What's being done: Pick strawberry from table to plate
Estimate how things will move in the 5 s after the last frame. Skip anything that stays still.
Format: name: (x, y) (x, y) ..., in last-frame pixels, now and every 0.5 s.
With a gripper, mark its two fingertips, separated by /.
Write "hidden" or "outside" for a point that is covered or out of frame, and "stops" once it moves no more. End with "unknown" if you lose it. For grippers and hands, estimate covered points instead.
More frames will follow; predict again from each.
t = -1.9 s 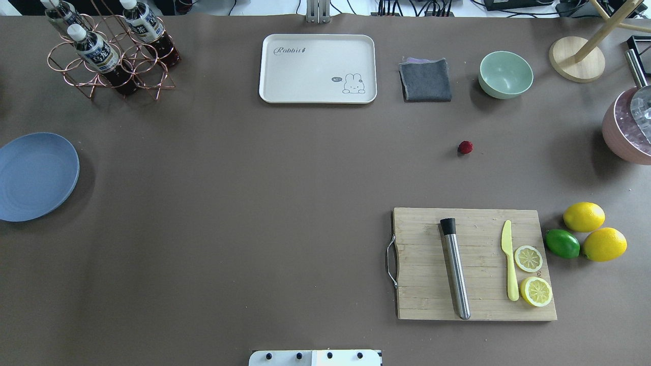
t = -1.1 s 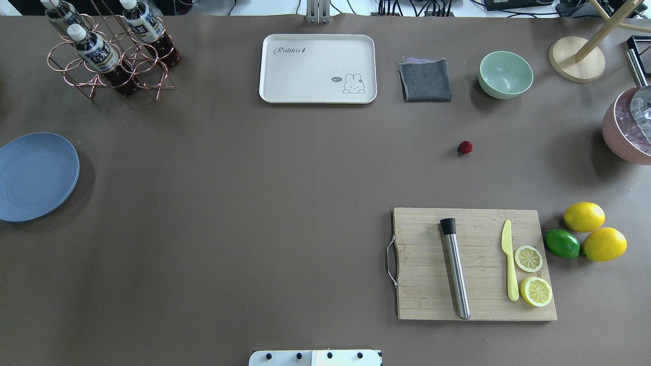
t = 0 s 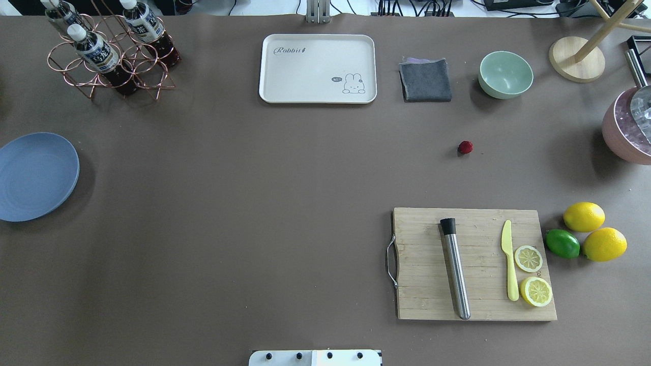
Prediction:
blue plate: (29, 177) (29, 177) (29, 177) (29, 177) (29, 177) (29, 177) (29, 177) (31, 177) (36, 177) (48, 170) (81, 145)
left gripper: outside outside outside outside outside outside (2, 167)/(0, 183) (4, 170)/(1, 177) (3, 169)/(0, 174) (8, 161)/(6, 165) (37, 142)/(35, 145)

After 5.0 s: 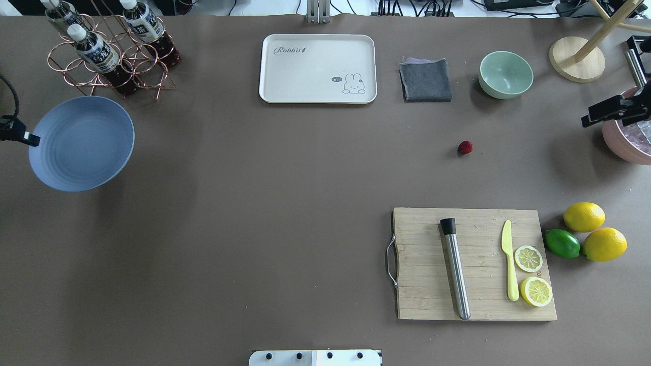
blue plate: (82, 143) (170, 135) (253, 149) (304, 169) (310, 179) stops
left gripper: (39, 141)/(37, 144) (125, 137)/(123, 140) (208, 153)/(206, 156) (262, 173)/(259, 176) (270, 176)/(267, 183) (275, 172)/(265, 181) (226, 140)/(195, 148) (58, 113)/(23, 116) outside outside outside
right gripper: (584, 125)/(625, 124) (558, 125)/(597, 127) (537, 125)/(577, 126) (524, 128)/(565, 127) (519, 131)/(560, 131) (511, 135)/(552, 134) (470, 145)/(509, 147) (455, 153)/(492, 153) (452, 152)/(488, 152) (451, 150)/(484, 151) (452, 149)/(481, 149)

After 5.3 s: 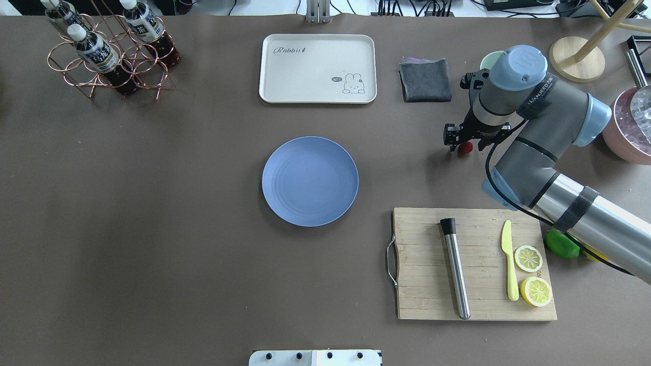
red strawberry: (465, 147) (464, 146) (455, 138) (392, 146) hidden hidden hidden hidden (317, 178) stops
right gripper: (453, 149)/(480, 149) (457, 149)/(472, 149) (446, 142)/(462, 142) (384, 150)/(399, 150) (332, 165)/(347, 166) (304, 177)/(319, 178) (308, 179)/(324, 180) (304, 178)/(328, 179) (305, 163)/(341, 165) (352, 122)/(392, 125) (468, 85)/(511, 85)

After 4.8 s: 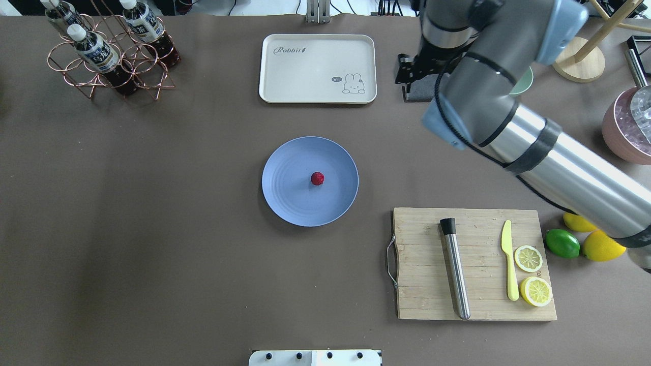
right gripper: (407, 91)/(449, 94) (530, 78)/(575, 77) outside outside outside outside outside outside outside outside outside

